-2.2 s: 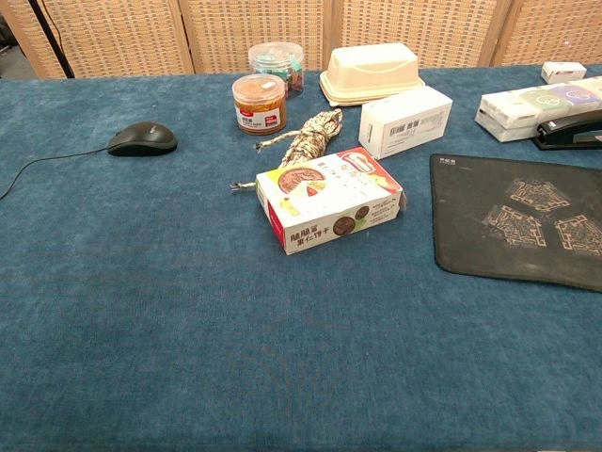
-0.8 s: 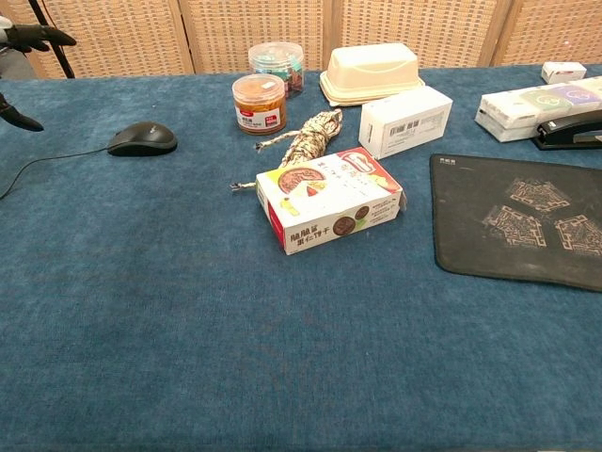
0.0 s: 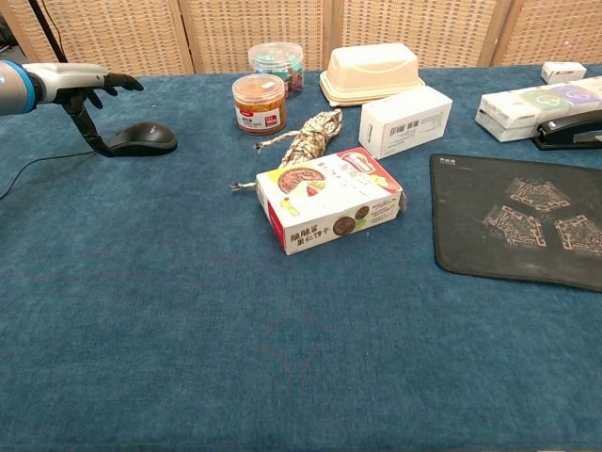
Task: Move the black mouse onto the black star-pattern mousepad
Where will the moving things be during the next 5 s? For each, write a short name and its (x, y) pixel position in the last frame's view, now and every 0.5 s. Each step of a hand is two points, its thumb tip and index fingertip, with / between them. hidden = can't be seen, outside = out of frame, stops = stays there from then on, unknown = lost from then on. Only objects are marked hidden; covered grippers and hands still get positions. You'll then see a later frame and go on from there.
black wired mouse: (143, 139) (143, 139) (146, 139) (177, 140) (275, 200) (384, 273) (428, 305) (436, 302) (430, 305) stops
left robot hand: (113, 155)/(142, 89) (132, 160)/(151, 125) (140, 157)/(155, 126) (168, 161)/(191, 124) (255, 221)/(297, 183) (351, 294)/(413, 257) (395, 324)/(453, 292) (414, 322)/(471, 275) (379, 259)/(492, 153) (232, 114)/(319, 5) (69, 51)/(122, 0)

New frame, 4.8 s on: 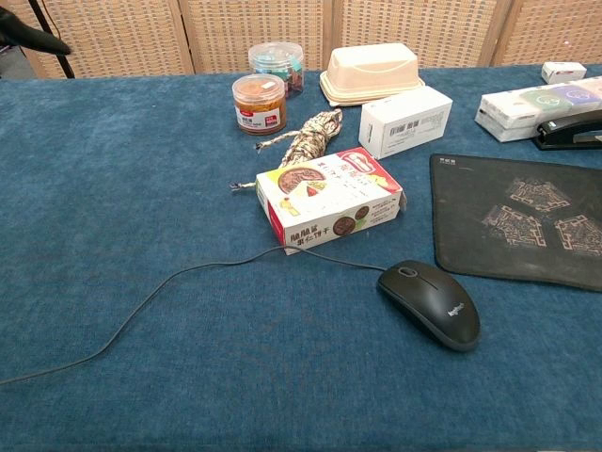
black wired mouse: (430, 305) (430, 305) (430, 305) (430, 305) (430, 305) (430, 305) (430, 305) (447, 287) (464, 281) stops
right robot hand: outside (590, 201)/(497, 47) (529, 250)/(412, 115) (450, 283)/(324, 152) (395, 323)/(270, 213) (374, 336)/(258, 231) (373, 342)/(266, 241) (427, 315)/(331, 220) (465, 319)/(371, 211) (455, 327)/(374, 239) (443, 319)/(385, 252)

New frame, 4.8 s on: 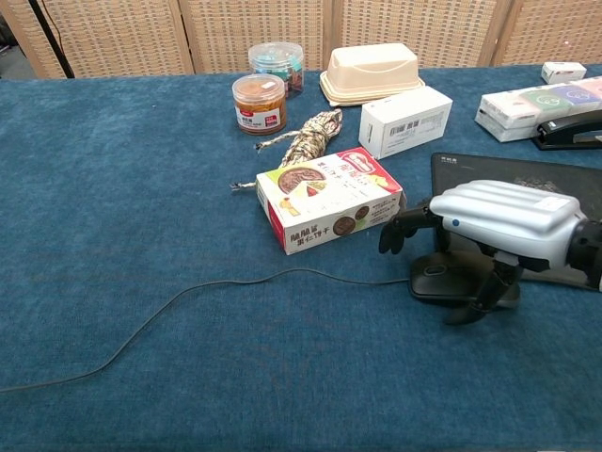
black wired mouse: (464, 281) (470, 289) (473, 271) (503, 190) (518, 163) (540, 179) (565, 199) (566, 211) (554, 216) (548, 218) (548, 218)
right robot hand: (446, 320)/(383, 250) (440, 317)/(389, 255) (439, 296)/(394, 236) (461, 195)/(438, 144) (473, 154)/(470, 114) (493, 164)/(501, 127) (516, 179)/(530, 146) (519, 189)/(536, 155) (511, 192)/(539, 131) outside outside

